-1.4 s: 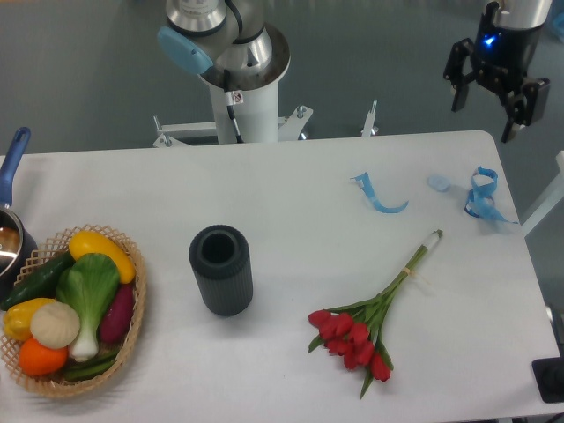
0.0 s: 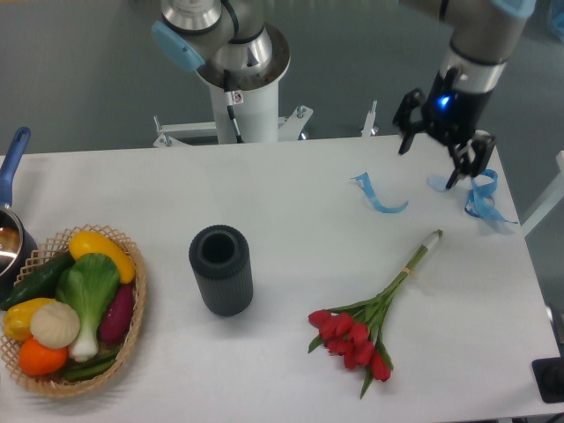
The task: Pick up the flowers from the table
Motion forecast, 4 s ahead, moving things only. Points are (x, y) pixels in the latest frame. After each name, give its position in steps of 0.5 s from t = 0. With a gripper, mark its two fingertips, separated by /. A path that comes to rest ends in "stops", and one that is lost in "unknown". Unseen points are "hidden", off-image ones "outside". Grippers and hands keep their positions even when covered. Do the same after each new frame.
bouquet of red tulips: (372, 317) (372, 317) (372, 317) (372, 317) (372, 317) (373, 318) (375, 320) (366, 318) (342, 291)
gripper: (450, 183)/(406, 152) (428, 249)/(383, 221) (419, 287)/(377, 258) (416, 307)/(376, 279) (400, 311)/(361, 283) (388, 307)/(372, 296) (388, 307)/(382, 303) (383, 306)/(376, 302) (352, 281)/(343, 277)

